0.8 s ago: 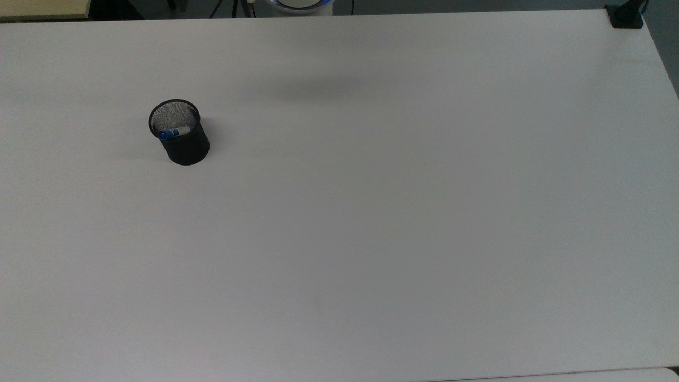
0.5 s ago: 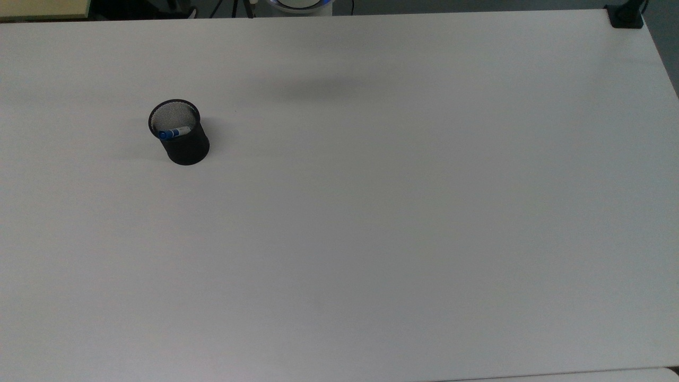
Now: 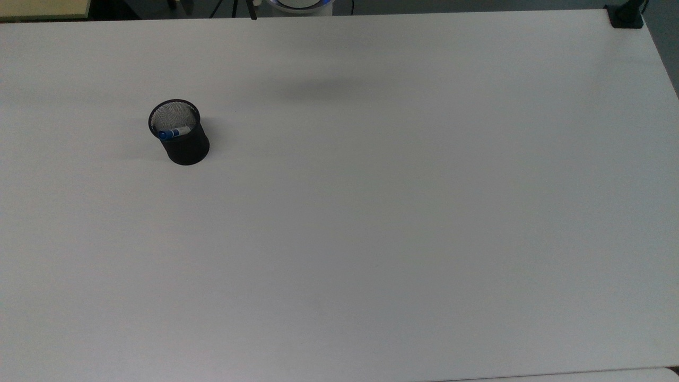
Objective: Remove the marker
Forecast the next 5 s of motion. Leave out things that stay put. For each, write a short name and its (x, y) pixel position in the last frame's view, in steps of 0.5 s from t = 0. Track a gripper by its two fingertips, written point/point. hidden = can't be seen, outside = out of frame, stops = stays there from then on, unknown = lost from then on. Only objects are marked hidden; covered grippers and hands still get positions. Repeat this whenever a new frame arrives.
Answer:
gripper: (192, 10)/(251, 14) (187, 10)/(246, 14) (160, 35)/(216, 41) (129, 102)/(179, 112) (127, 127)/(172, 136) (133, 134)/(168, 138) (138, 126)/(172, 127) (144, 127)/(171, 128) (149, 128)/(168, 129) (153, 130)/(168, 130) (155, 130)/(165, 130)

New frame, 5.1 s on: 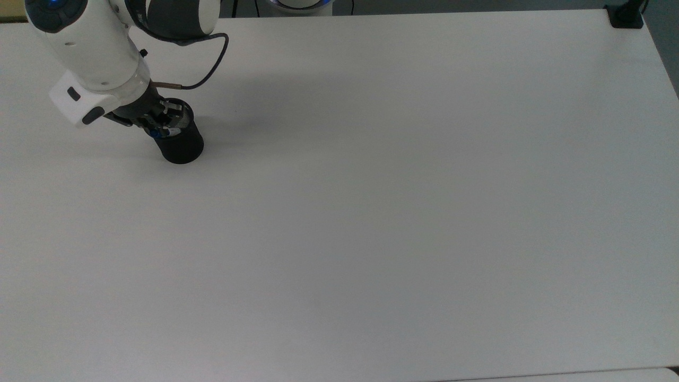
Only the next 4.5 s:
blue and white marker: (171, 132) (158, 124) (162, 97) (223, 90) (273, 113) (291, 127) stops
gripper: (154, 130)/(164, 130) (142, 121)/(153, 121) (142, 85)/(153, 86) (217, 81)/(228, 80) (268, 113)/(277, 112) (282, 126)/(292, 124) (280, 149)/(291, 147) (244, 138)/(289, 138) (204, 83)/(259, 86) (203, 53)/(258, 55)

